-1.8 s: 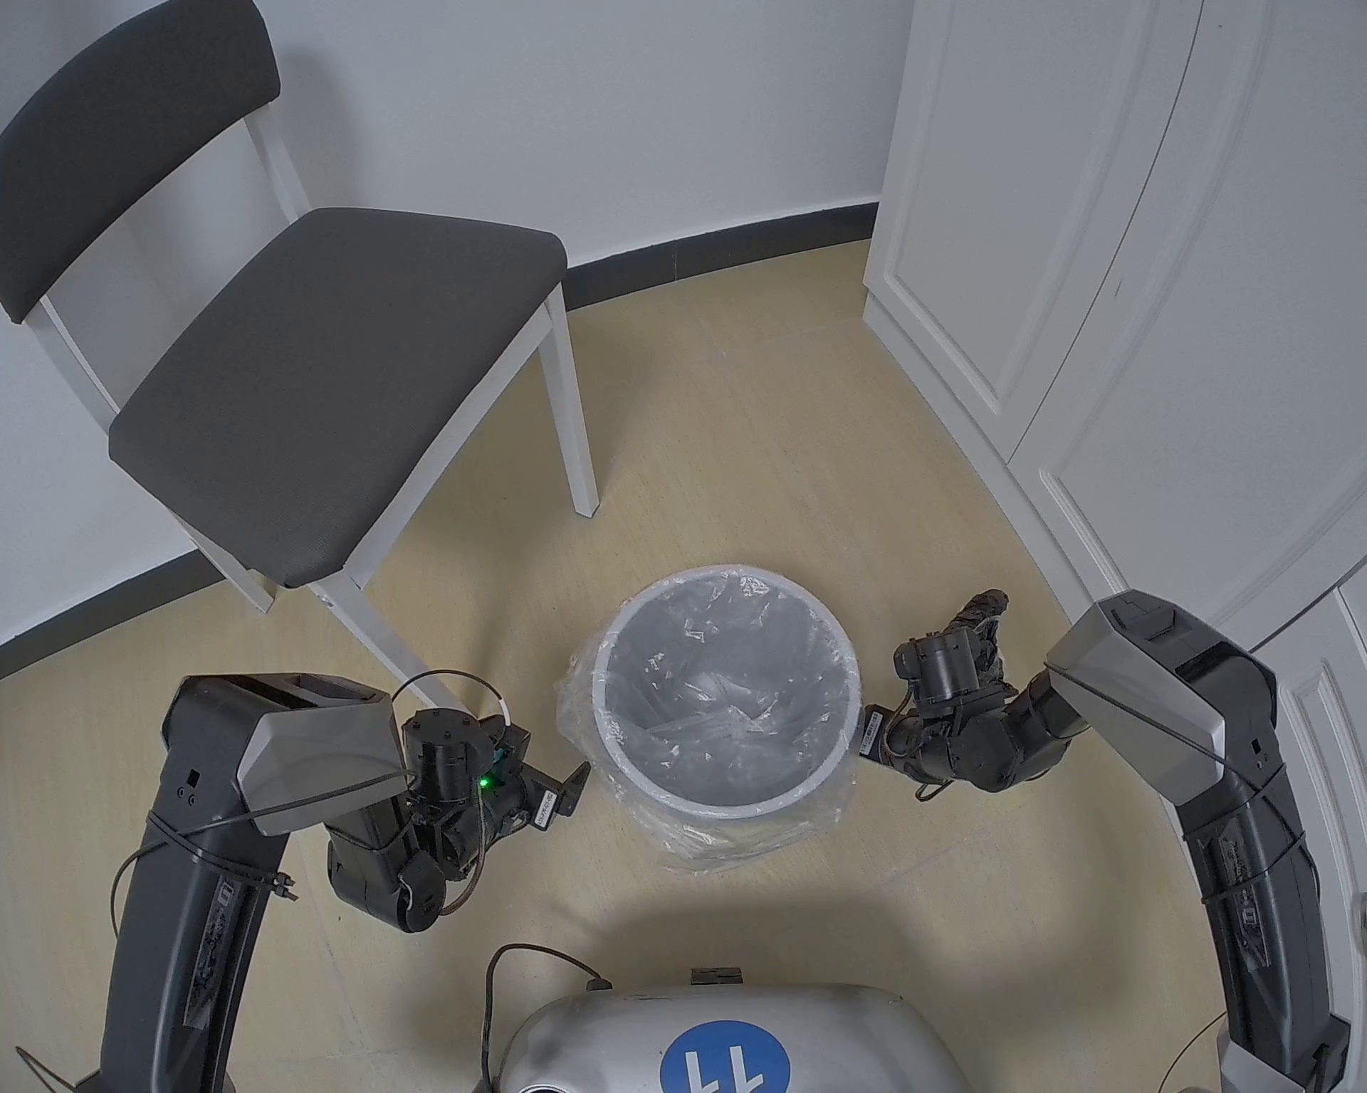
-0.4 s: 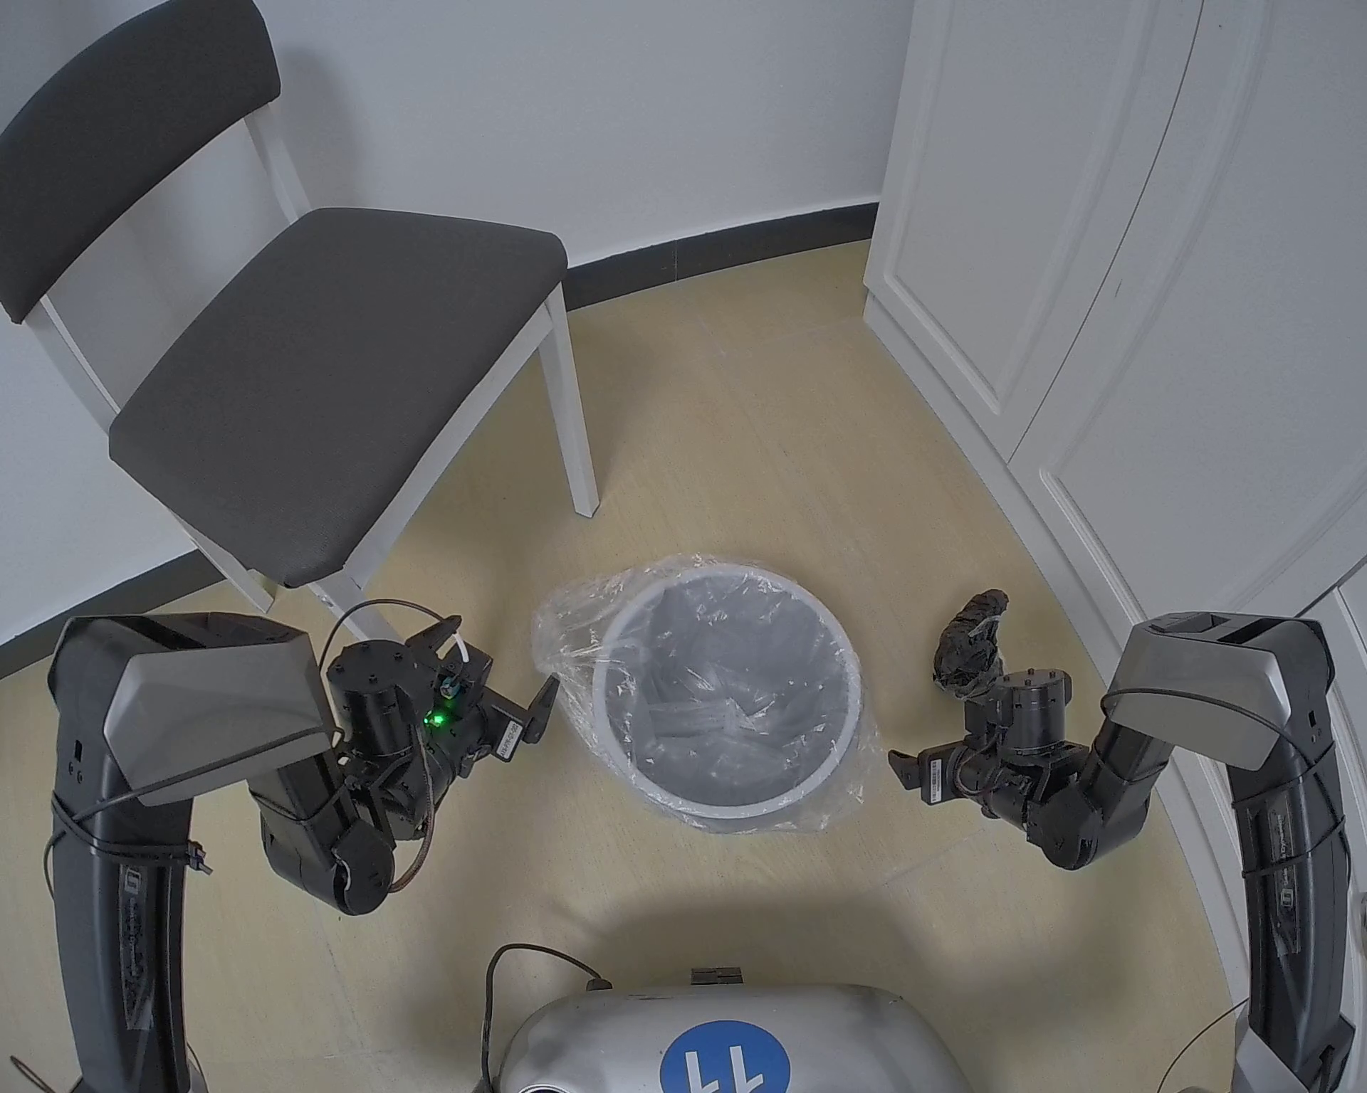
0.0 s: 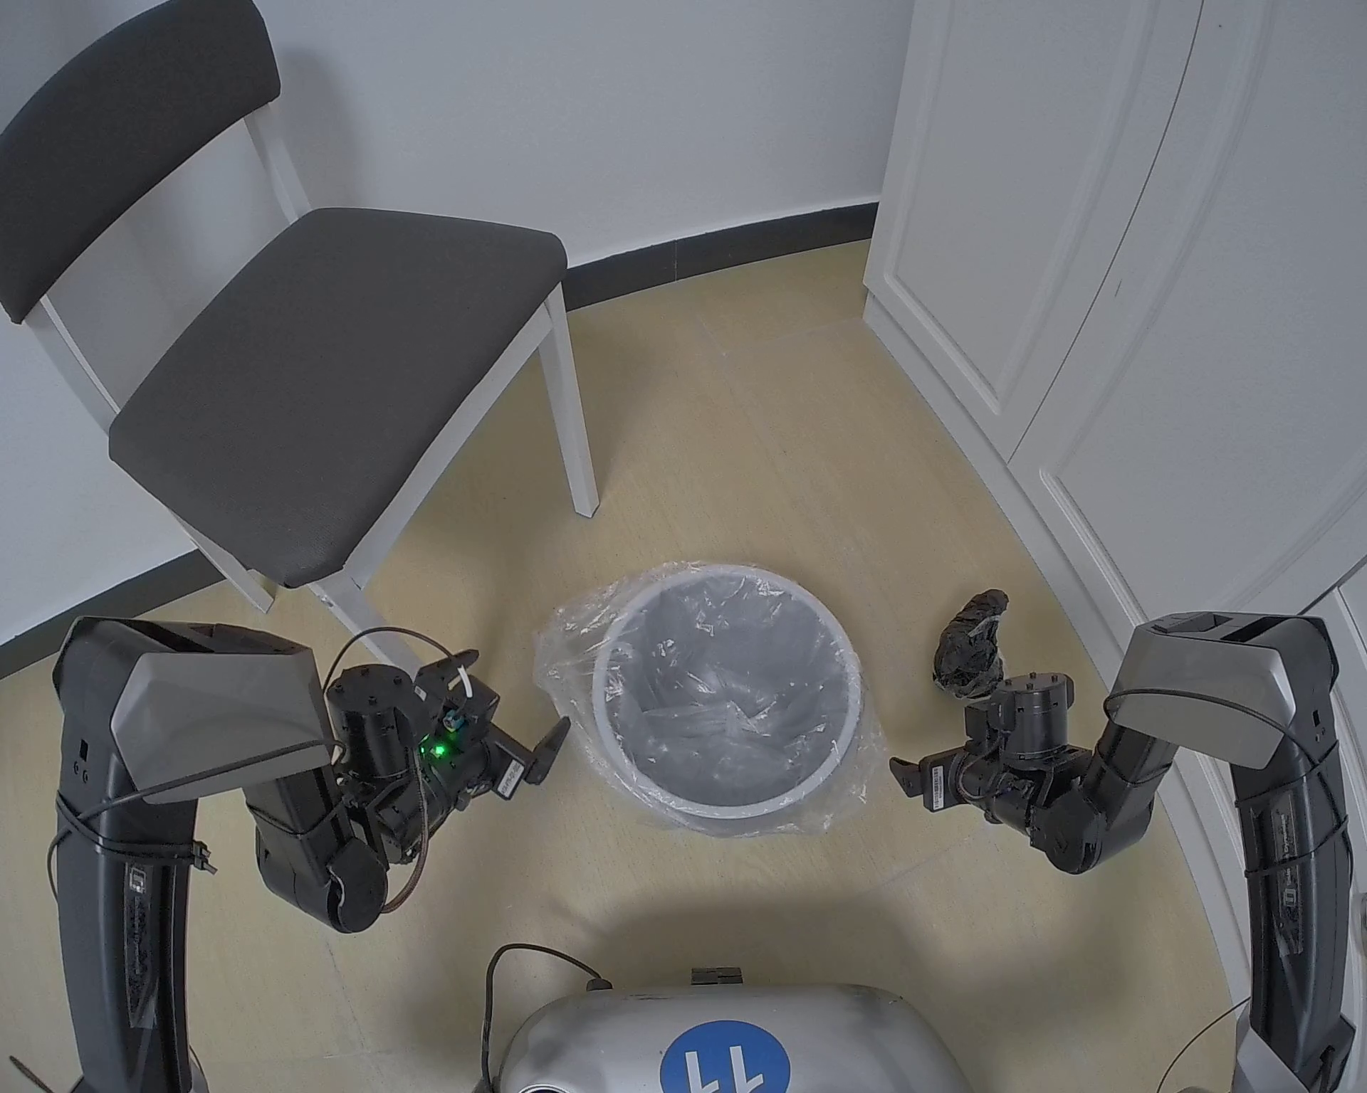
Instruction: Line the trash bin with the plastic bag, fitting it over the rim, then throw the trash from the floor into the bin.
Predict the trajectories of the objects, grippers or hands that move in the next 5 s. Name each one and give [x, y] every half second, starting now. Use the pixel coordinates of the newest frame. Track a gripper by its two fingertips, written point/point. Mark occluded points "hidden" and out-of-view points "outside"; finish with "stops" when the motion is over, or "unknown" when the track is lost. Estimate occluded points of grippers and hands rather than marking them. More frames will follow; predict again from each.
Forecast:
robot's left gripper: [477, 663]/[563, 726] [442, 644]/[529, 711] [506, 652]/[590, 704] [545, 678]/[619, 730] [498, 702]/[580, 761] [468, 657]/[568, 731] [513, 626]/[615, 707] [552, 632]/[645, 705] [572, 652]/[658, 719] [573, 672]/[653, 738] [573, 663]/[654, 729]
robot's right gripper: [898, 762]/[977, 740] [901, 759]/[980, 737] [913, 743]/[992, 723] [988, 645]/[1065, 634] [1037, 594]/[1114, 589] [1123, 543]/[1202, 541] [1166, 535]/[1245, 529] [1181, 537]/[1259, 532] [1182, 544]/[1259, 539] [1177, 557]/[1255, 548] [1178, 561]/[1256, 551]

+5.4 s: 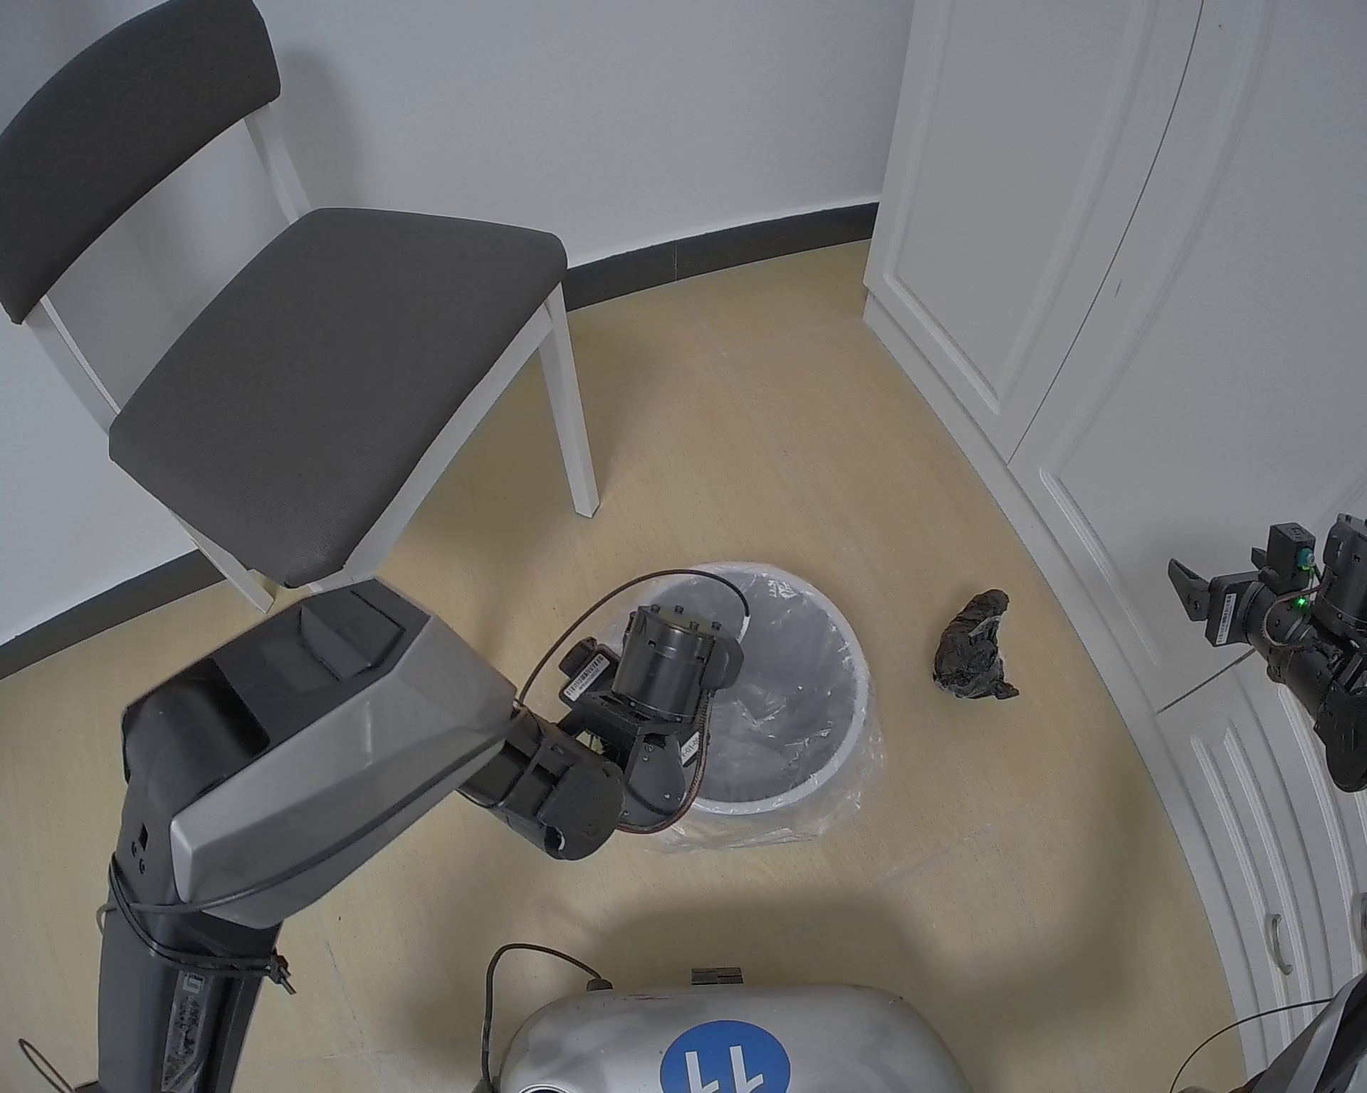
robot's left gripper: [593, 651]/[675, 719] [605, 674]/[682, 742] [601, 663]/[678, 732] [595, 615]/[680, 684] [601, 567]/[699, 627] [556, 617]/[683, 667] [441, 591]/[584, 629] [388, 553]/[522, 587] [363, 530]/[494, 564] [362, 539]/[491, 577] [350, 537]/[477, 574]
robot's right gripper: [1177, 566]/[1255, 556] [1181, 567]/[1258, 558] [1182, 571]/[1259, 561] [1182, 566]/[1259, 555] [1185, 560]/[1262, 549] [1135, 587]/[1212, 567] [1056, 629]/[1135, 627] [993, 620]/[1092, 624] [960, 673]/[1083, 635] [972, 582]/[1079, 598] [990, 606]/[1079, 632]

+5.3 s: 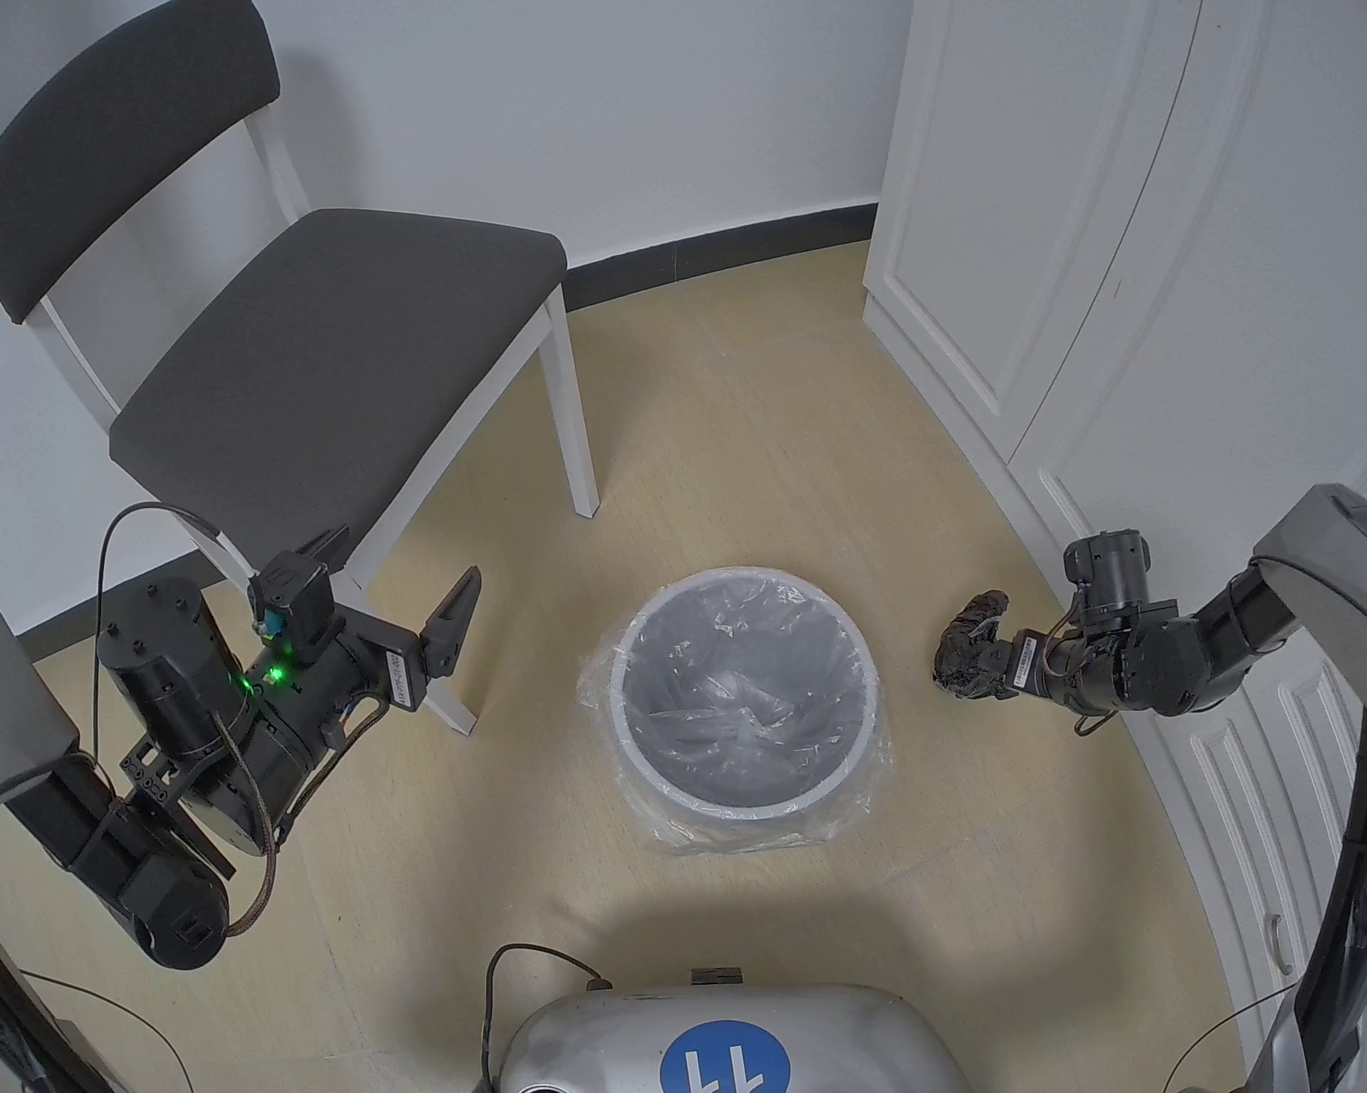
crumpled black trash bundle: [972, 649] [972, 649] [972, 649] [975, 650] [980, 651] [975, 631] [907, 625] [818, 666] [765, 704] [754, 708] [751, 707]
robot's left gripper: [346, 538]/[472, 580] [342, 543]/[467, 587] [355, 555]/[479, 602] [366, 566]/[488, 614] [362, 563]/[485, 611] [353, 553]/[477, 599] [329, 531]/[453, 572] stops
robot's right gripper: [987, 664]/[1066, 689] [972, 640]/[1034, 680] [955, 639]/[1008, 678] [982, 665]/[985, 667] [994, 671]/[998, 672] [1022, 628]/[1028, 626] [934, 607]/[940, 607] [825, 653]/[831, 653] [773, 706]/[779, 707] [762, 709]/[767, 710] [755, 706]/[759, 707]

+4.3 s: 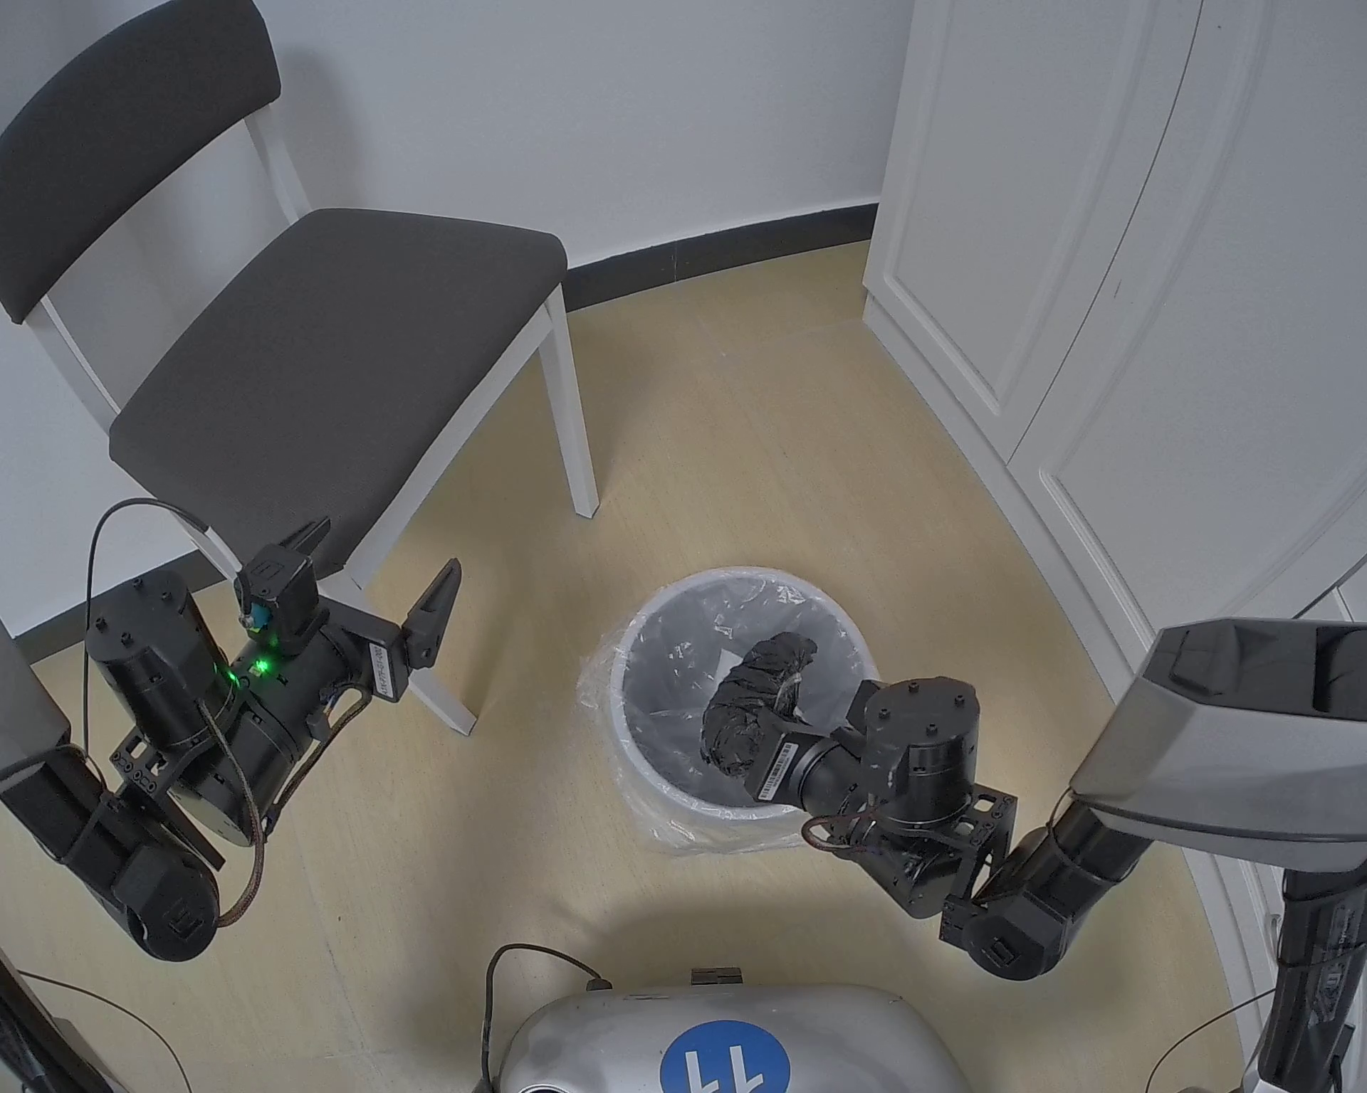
crumpled black trash bundle: [756, 707] [750, 711] [753, 698] [757, 686] [760, 682] [762, 684] [752, 686] [720, 689] stops
robot's left gripper: [328, 530]/[453, 571] [329, 530]/[453, 572] [331, 529]/[456, 571] [338, 532]/[463, 576] [338, 531]/[463, 575] [337, 532]/[463, 576] [337, 532]/[463, 578] [335, 533]/[460, 580] [334, 534]/[459, 580] [333, 539]/[458, 586] [317, 556]/[443, 605]
robot's right gripper: [766, 713]/[771, 714] [757, 710]/[762, 711] [752, 688]/[756, 690] [760, 678]/[765, 680] [763, 670]/[768, 672] [767, 674]/[772, 676] [767, 677]/[771, 680] [729, 641]/[814, 687] [741, 632]/[839, 665] [820, 681]/[935, 661] [948, 728]/[1053, 675]

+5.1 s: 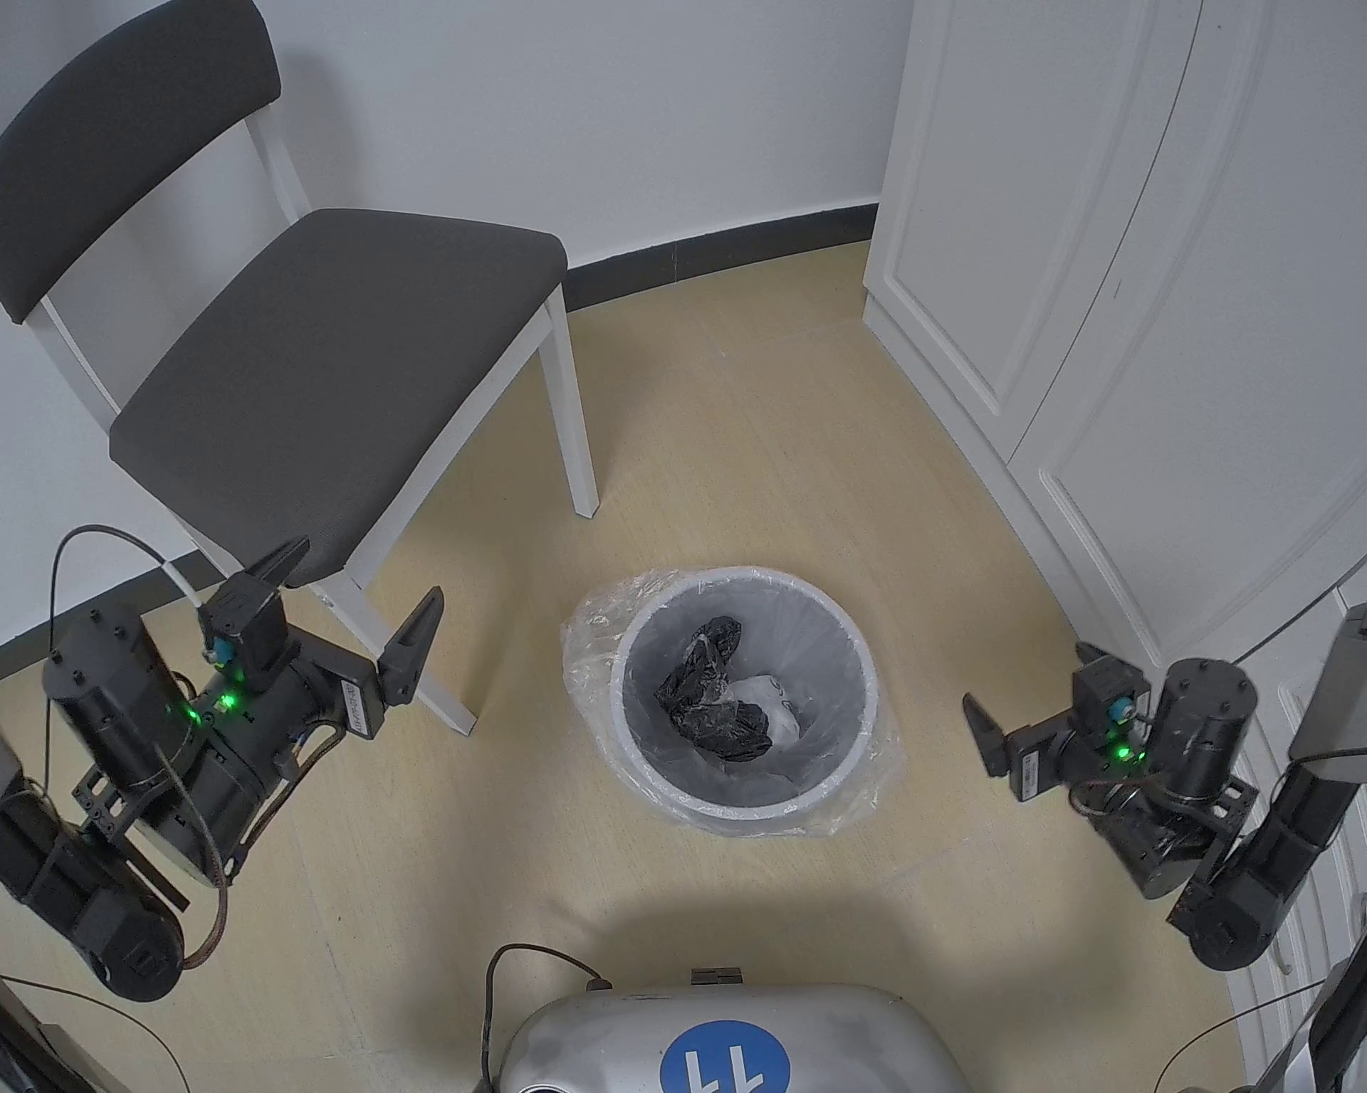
robot's left gripper: [305, 546]/[433, 596] [110, 453]/[240, 470] outside/[87, 466] outside/[10, 587] outside outside outside/[17, 857] [37, 911]/[123, 938] [59, 917]/[155, 964] stops
robot's right gripper: [975, 694]/[1082, 645] [1132, 480]/[1240, 465] [1256, 491]/[1341, 503] [1334, 648]/outside outside outside outside outside outside [1315, 887]/outside [1298, 904]/outside

